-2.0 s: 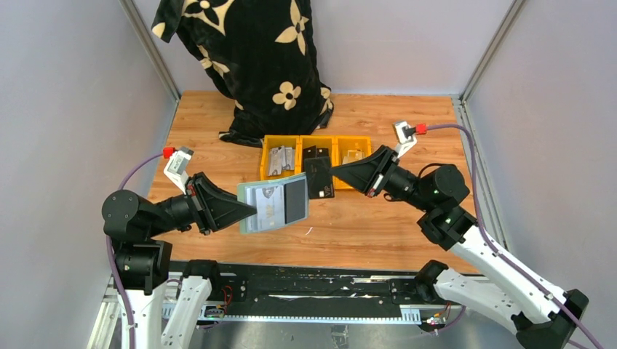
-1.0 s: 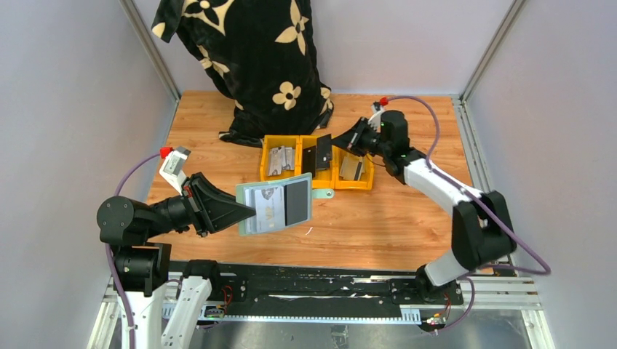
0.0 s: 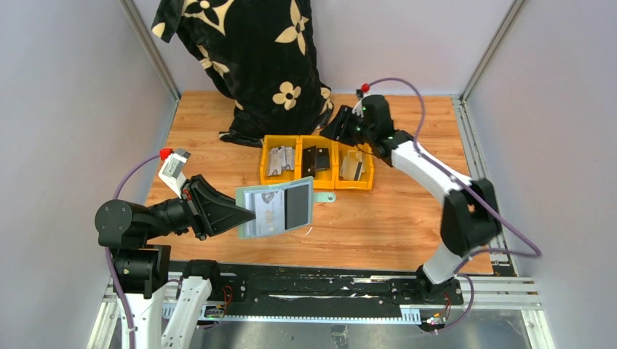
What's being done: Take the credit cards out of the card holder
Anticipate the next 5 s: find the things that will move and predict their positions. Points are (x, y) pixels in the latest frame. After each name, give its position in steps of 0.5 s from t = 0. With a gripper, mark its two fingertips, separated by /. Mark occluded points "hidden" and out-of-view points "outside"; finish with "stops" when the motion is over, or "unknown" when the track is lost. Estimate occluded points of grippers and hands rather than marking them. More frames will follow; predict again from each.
pale green card holder: (276, 207) (276, 207) (276, 206) (275, 204) (280, 196) (282, 195) (267, 214) (252, 226) (248, 222) (244, 218) (246, 214)
dark grey credit card: (298, 205) (298, 205) (298, 203) (297, 201) (301, 195) (296, 193) (275, 210) (259, 221) (255, 215) (251, 208) (251, 202)
robot's left gripper: (255, 210)/(255, 211) (255, 210)/(255, 211) (254, 208)/(254, 209) (254, 207)/(253, 208) (254, 202)/(254, 205) (245, 205)/(250, 218) (244, 201)/(249, 215) (256, 227)/(256, 232) (255, 228)/(255, 228) (253, 211)/(253, 211) (253, 205)/(253, 205)
robot's right gripper: (320, 133)/(329, 136) (336, 161)/(334, 155) (322, 215)/(317, 202) (304, 216)/(300, 206) (309, 202)/(309, 202) (316, 190)/(316, 190) (286, 214)/(286, 214) (265, 224)/(265, 224) (267, 236)/(267, 223) (270, 212)/(270, 201) (260, 199)/(260, 199)

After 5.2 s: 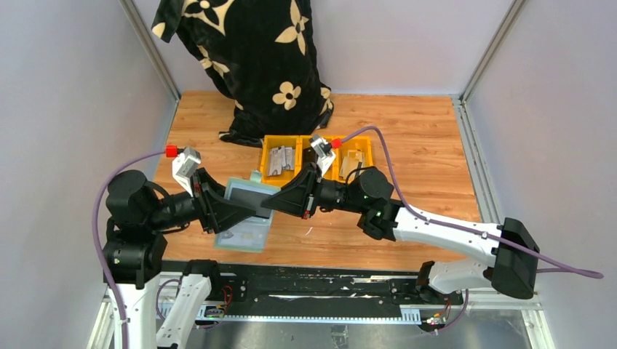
pale green card holder: (247, 215) (260, 220) (270, 232) (273, 237) (272, 240) (267, 242) (264, 245) (262, 233) (261, 211) (259, 196) (255, 192)
dark grey credit card: (251, 202) (256, 211) (264, 225) (266, 231) (264, 234) (260, 237) (256, 240) (254, 227) (254, 206) (250, 192) (248, 189)
robot's left gripper: (252, 200)/(256, 208) (256, 207)/(259, 221) (260, 224)/(261, 234) (258, 229)/(259, 245) (259, 234)/(259, 244) (259, 229)/(259, 234) (259, 231)/(259, 239) (259, 227)/(259, 227) (258, 202)/(258, 202) (253, 184)/(253, 184) (252, 181)/(252, 181)
robot's right gripper: (262, 200)/(262, 200) (265, 205)/(265, 205) (267, 221)/(267, 221) (269, 225)/(269, 225) (269, 228)/(269, 228) (266, 231)/(266, 231) (258, 234)/(258, 233) (265, 240)/(264, 226) (287, 199)/(295, 187) (266, 195)/(271, 189) (256, 198)/(259, 194)

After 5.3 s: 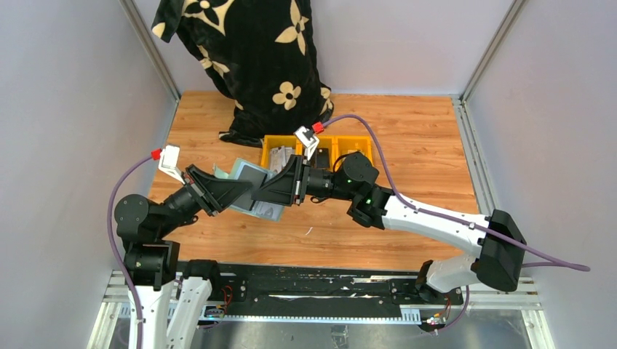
pale green card holder: (254, 190) (255, 191) (256, 193) (257, 195) (256, 194) (253, 191) (248, 189) (252, 194) (255, 196) (258, 207) (261, 219)
dark grey credit card: (247, 187) (247, 190) (249, 193) (253, 196) (261, 199) (286, 188) (319, 159) stops
robot's left gripper: (251, 181)/(251, 181) (249, 183)/(251, 185) (252, 187)/(252, 187) (252, 186)/(253, 188) (252, 187)/(252, 187) (245, 180)/(246, 181) (248, 185)/(249, 186) (251, 189)/(251, 190) (252, 190)/(252, 191) (252, 198)/(252, 199) (251, 213)/(251, 214)
robot's right gripper: (252, 194)/(252, 192) (251, 192)/(251, 192) (257, 197)/(257, 197) (260, 198)/(260, 198) (270, 204)/(270, 204) (296, 198)/(296, 198) (326, 158)/(326, 158) (315, 150)/(315, 150) (309, 148)/(321, 148) (298, 201)/(304, 182) (279, 249)/(280, 230)

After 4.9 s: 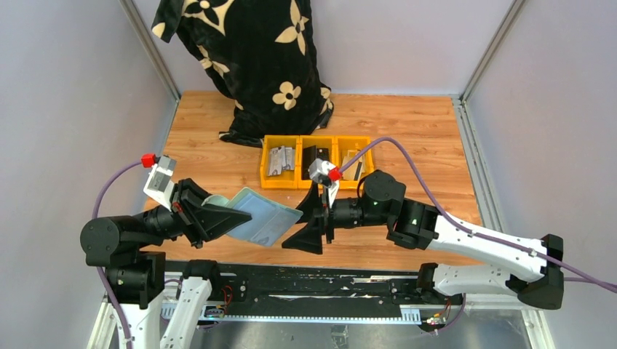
pale green card holder: (259, 217) (263, 222) (261, 213) (261, 206) (261, 209) (260, 211) (260, 208) (260, 206) (258, 203) (258, 211) (258, 214)
robot's left gripper: (251, 211)/(251, 212) (252, 209)/(252, 210) (254, 195)/(254, 196) (254, 193)/(254, 194) (254, 194)/(254, 194) (253, 194)/(253, 195) (253, 193)/(253, 194) (253, 193)/(253, 193) (251, 193)/(252, 194) (251, 197)/(251, 198) (252, 203)/(252, 203)
robot's right gripper: (282, 242)/(283, 221) (285, 244)/(284, 236) (283, 242)/(283, 237) (283, 228)/(284, 221) (284, 237)/(284, 228) (285, 237)/(285, 232) (285, 229)/(286, 225) (285, 226)/(285, 223) (279, 213)/(281, 209) (269, 222)/(275, 208) (263, 231)/(267, 215)

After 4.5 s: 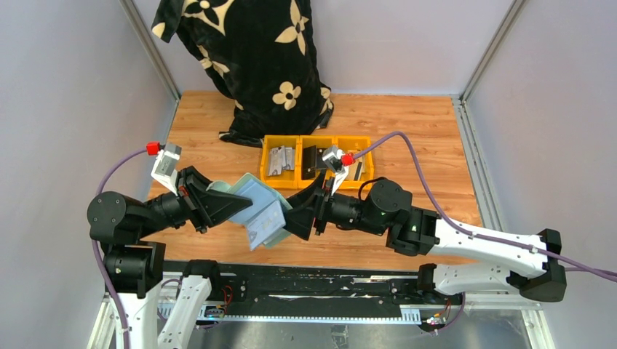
pale green card holder: (258, 210) (258, 214) (257, 215) (252, 216) (242, 214) (233, 209) (230, 208) (230, 209) (231, 209) (242, 210) (253, 212)
robot's left gripper: (251, 197)/(252, 197) (251, 203)/(252, 203) (251, 203)/(251, 204) (251, 205)/(253, 215) (238, 197)/(251, 224) (229, 188)/(251, 222) (233, 198)/(250, 228) (234, 197)/(251, 228) (230, 195)/(244, 216) (235, 204)/(247, 225) (237, 212)/(241, 218)
robot's right gripper: (270, 219)/(277, 205) (263, 230)/(267, 214) (259, 219)/(262, 212) (260, 210)/(260, 210) (246, 198)/(246, 198) (237, 193)/(237, 193) (243, 196)/(243, 196) (243, 195)/(243, 195) (240, 194)/(240, 194) (250, 202)/(250, 202) (266, 202)/(266, 202)

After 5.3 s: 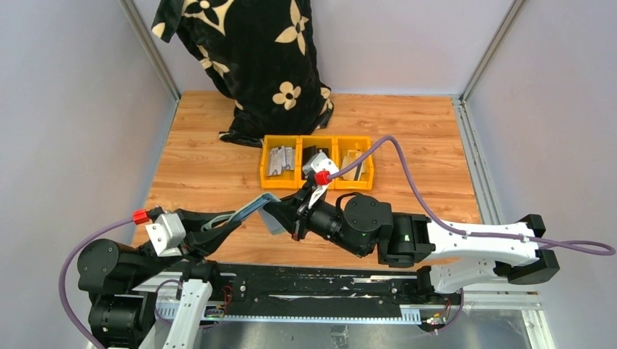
pale green card holder: (253, 212) (256, 225) (261, 231) (268, 230) (266, 229) (265, 218) (257, 185) (257, 186) (257, 188) stops
dark grey credit card: hidden hidden (255, 230) (257, 226) (252, 232) (253, 219) (246, 190) (248, 193) (249, 195) stops
robot's left gripper: (237, 212)/(241, 219) (233, 198)/(248, 227) (247, 210)/(253, 233) (253, 217)/(254, 225) (257, 221)/(256, 225) (256, 213)/(256, 213) (246, 183)/(246, 183) (248, 184)/(248, 185) (252, 189)/(252, 189) (252, 190)/(255, 196) (257, 198)/(257, 199)
robot's right gripper: (264, 206)/(264, 206) (273, 229)/(273, 229) (271, 246)/(271, 246) (276, 231)/(276, 231) (271, 234)/(271, 234) (274, 229)/(274, 215) (316, 178)/(323, 164) (264, 206)/(268, 195) (260, 203)/(263, 194) (257, 203)/(257, 203) (261, 206)/(261, 205)

